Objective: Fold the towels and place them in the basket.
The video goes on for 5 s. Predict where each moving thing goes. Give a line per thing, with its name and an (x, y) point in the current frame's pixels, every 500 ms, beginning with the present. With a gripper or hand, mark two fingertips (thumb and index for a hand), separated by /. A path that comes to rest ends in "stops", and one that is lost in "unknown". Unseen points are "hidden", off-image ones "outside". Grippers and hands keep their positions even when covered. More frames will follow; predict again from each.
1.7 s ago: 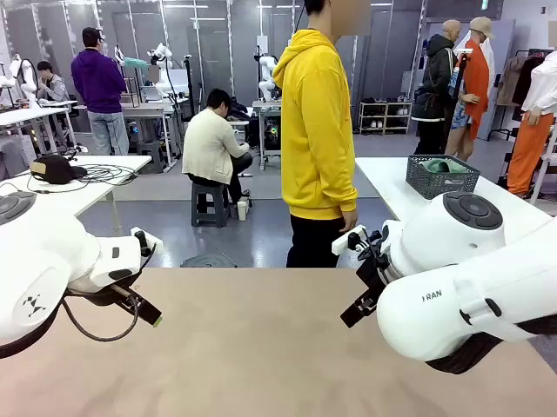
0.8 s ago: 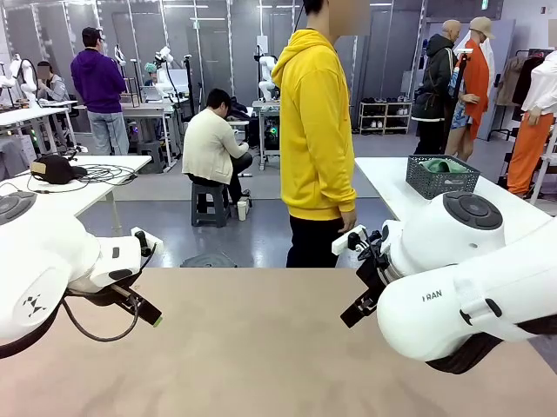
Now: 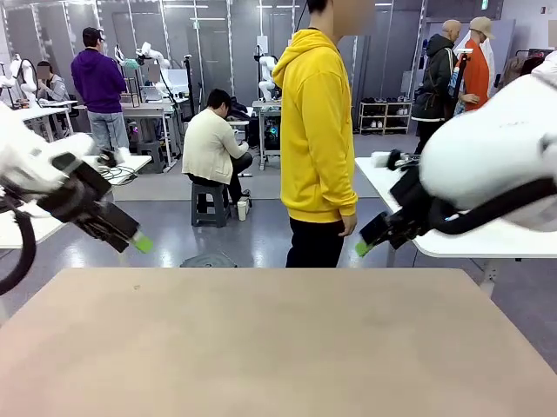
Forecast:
dark perforated plastic basket: hidden hidden hidden (439, 177) (424, 175) (409, 172) (419, 145) (432, 123) (439, 116) (440, 111) (430, 143)
white towel: hidden hidden hidden hidden hidden hidden hidden hidden (427, 154) (428, 170) (429, 171)
green towel: hidden hidden hidden (442, 169) hidden hidden hidden (425, 132) (419, 161) (418, 158) hidden
hand on the left: (352, 231)/(341, 235) (365, 217)/(357, 223) (378, 203)/(372, 211) (392, 190)/(388, 199) (406, 179)/(403, 189) (421, 167)/(419, 180) (430, 137)/(433, 147) (437, 116)/(443, 123) (443, 110)/(450, 117) (445, 103)/(451, 110) (437, 132)/(444, 140)
hand on the right: outside outside outside (379, 155)/(385, 160) outside outside outside (406, 107)/(411, 110) (411, 106)/(416, 108) (412, 104)/(418, 105) outside
robot's left gripper: (147, 247)/(127, 246) (7, 209)/(17, 238) outside outside stops
robot's right gripper: (394, 246)/(362, 250) (483, 236)/(479, 209) outside outside stops

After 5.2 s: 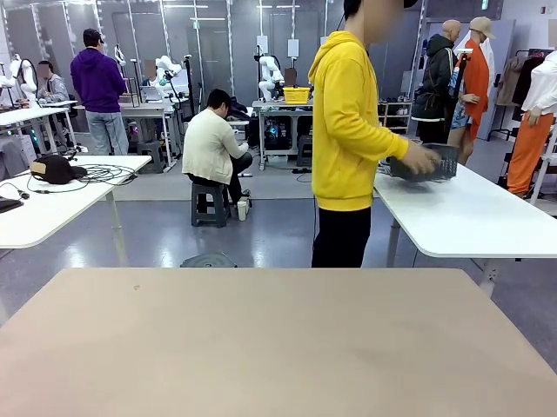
dark perforated plastic basket: (423, 162) (463, 187) (497, 207) (509, 214) stops
white towel: (429, 171) hidden hidden (429, 171) (429, 171) (429, 171) (428, 166) (422, 142) (397, 141) (393, 161) (342, 210)
hand on the left: (432, 152)/(440, 160) (456, 178)/(466, 196) (486, 197)/(497, 220) (450, 203)/(456, 216) (375, 218)/(369, 226) (379, 219)/(371, 228) (375, 217)/(366, 225) (392, 195)/(384, 205) (408, 158)/(406, 169) (398, 168)/(395, 180) (333, 203)/(330, 213)
hand on the right: outside (446, 159)/(456, 163) outside (394, 171)/(399, 178) (399, 173)/(408, 172) (409, 165)/(417, 163) (411, 157)/(418, 155) (419, 118)/(422, 113) (399, 110)/(406, 104) (410, 122)/(418, 118) (371, 168)/(376, 169)

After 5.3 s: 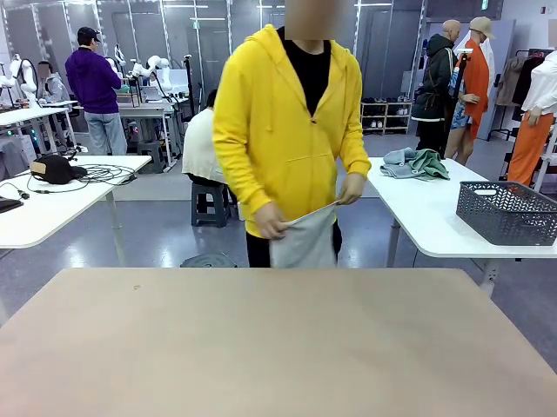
white towel: (304, 243) (267, 246) (251, 247) (260, 303) (268, 340) (265, 337) stops
hand on the left: (286, 226)/(284, 235) (230, 218)/(225, 226) (198, 188)/(191, 197) (198, 229)/(189, 238) (226, 275)/(217, 283) (248, 254)/(243, 262) (237, 267)/(231, 275) (285, 253)/(278, 261) (358, 231)/(350, 239) (377, 245)/(366, 250) (380, 216)/(371, 222)
hand on the right: (339, 200)/(341, 204) (318, 214)/(323, 219) (318, 196)/(324, 205) (327, 229)/(335, 237) (335, 274)/(345, 278) (353, 252)/(366, 258) (338, 230)/(344, 235) (341, 208)/(346, 212) (359, 187)/(364, 191) (385, 169)/(389, 170) (393, 152)/(397, 153)
robot's left gripper: outside outside outside outside outside outside outside outside outside outside outside/(33, 201)
robot's right gripper: outside outside outside outside outside outside outside outside outside (525, 192)/outside (429, 215)/(458, 258)

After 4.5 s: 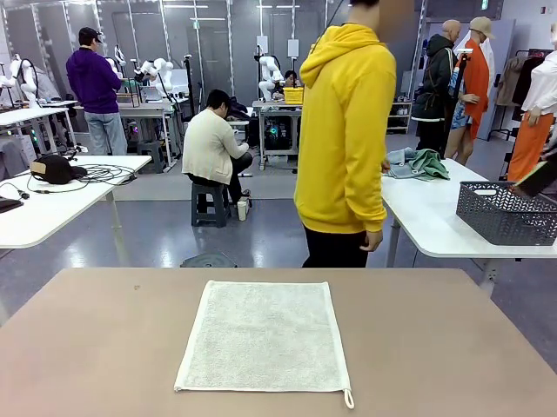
gray towel: (400, 157) (401, 154) (401, 151) (396, 153) (389, 162) (401, 168) (445, 152) (416, 181) (419, 194) (421, 197) (421, 187)
hand on the left: (377, 245)/(366, 250) (380, 216)/(371, 222) (384, 186)/(377, 194) (395, 151)/(392, 159) (405, 143)/(404, 152) (419, 161)/(417, 170) (465, 118)/(468, 128) (428, 171)/(425, 181) (440, 185)/(434, 197) (446, 197)/(441, 207) (431, 198)/(428, 206)
hand on the right: (385, 169)/(389, 170) (393, 152)/(397, 153) (401, 136)/(406, 136) (402, 121)/(408, 119) (396, 122)/(402, 120) (398, 134)/(403, 134) (440, 102)/(446, 99) outside (426, 165)/(433, 167) (418, 167)/(424, 169) (413, 159)/(420, 161)
robot's left gripper: outside outside/(33, 201) (27, 331)/(63, 275) (56, 337)/(84, 288) (57, 336)/(85, 286) (97, 357)/(120, 309) (146, 381)/(163, 334) (164, 398)/(179, 352) (168, 406)/(180, 361) (169, 410)/(179, 368) (176, 410)/(185, 368)
robot's right gripper: (525, 192)/outside (429, 215)/(458, 258) (403, 278)/(415, 325) (399, 287)/(404, 333) (398, 286)/(405, 333) (371, 306)/(379, 354) (343, 332)/(348, 379) (345, 350)/(349, 396) (346, 358)/(349, 403) (343, 370)/(345, 415) (344, 374)/outside

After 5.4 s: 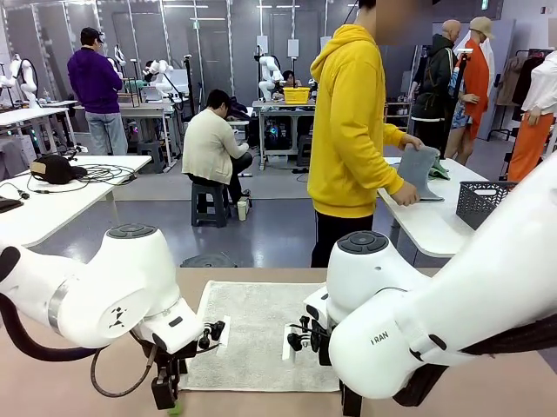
white towel: (265, 337) (265, 337) (264, 339) (261, 341) (259, 341) (259, 341) (259, 326) (257, 333) stops
gray towel: (419, 174) (422, 193) (421, 194) (418, 195) (427, 220) (433, 224) hidden hidden (442, 227) stops
hand on the left: (417, 195)/(413, 203) (406, 196)/(401, 205) (427, 196)/(422, 205) (422, 198)/(417, 207) (442, 214)/(438, 224) (414, 219)/(413, 229) (336, 218)/(331, 225) outside outside outside outside
hand on the right: (413, 147)/(421, 148) (419, 188)/(429, 189) outside outside outside outside outside outside outside outside outside
robot's left gripper: (180, 405)/(184, 384) (185, 388)/(185, 387) (184, 388)/(185, 385) (179, 394)/(180, 391) (179, 389)/(179, 387) (177, 392)/(178, 390) (180, 365)/(180, 363) (171, 352)/(172, 351) (171, 333)/(171, 331) (188, 318)/(188, 317) (194, 309)/(194, 308)
robot's right gripper: (345, 375)/(347, 415) (342, 379)/(342, 406) (339, 387)/(339, 392) (338, 383)/(338, 386) (335, 376)/(335, 380) (337, 377)/(337, 381) (345, 335)/(345, 338) (341, 340)/(340, 343) (335, 325)/(334, 328) (322, 312)/(322, 314) (316, 305)/(316, 307)

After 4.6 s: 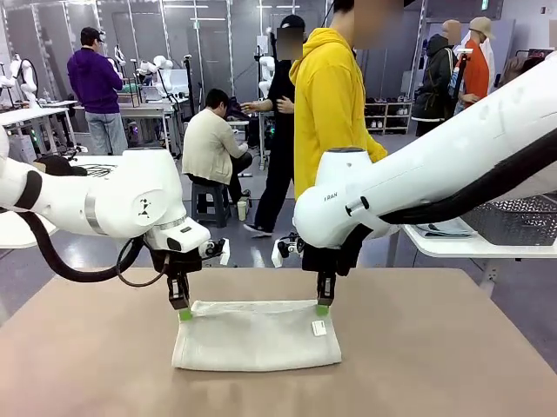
white towel: (257, 336) (256, 332) (255, 328) stops
gray towel: hidden hidden hidden (394, 139) (420, 132) hidden hidden hidden hidden hidden hidden
hand on the left: outside outside outside (414, 135)/(415, 145) (448, 114)/(452, 124) outside outside outside outside outside outside
hand on the right: outside outside outside (398, 106)/(404, 106) (419, 99)/(425, 95) outside outside outside outside outside outside
robot's left gripper: (188, 317)/(188, 316) (196, 308)/(196, 307) (192, 302)/(192, 300) (194, 302)/(194, 296) (199, 298)/(198, 285) (197, 298)/(196, 274) (197, 300)/(195, 273) (197, 297)/(194, 271) (162, 303)/(146, 279) (111, 308)/(85, 289) (109, 303)/(82, 284)
robot's right gripper: (322, 311)/(322, 313) (315, 304)/(315, 306) (319, 300)/(319, 302) (315, 299)/(315, 301) (317, 287)/(315, 303) (318, 274)/(316, 299) (318, 274)/(315, 300) (318, 273)/(315, 300) (335, 278)/(317, 301) (343, 292)/(309, 305) (343, 298)/(308, 308)

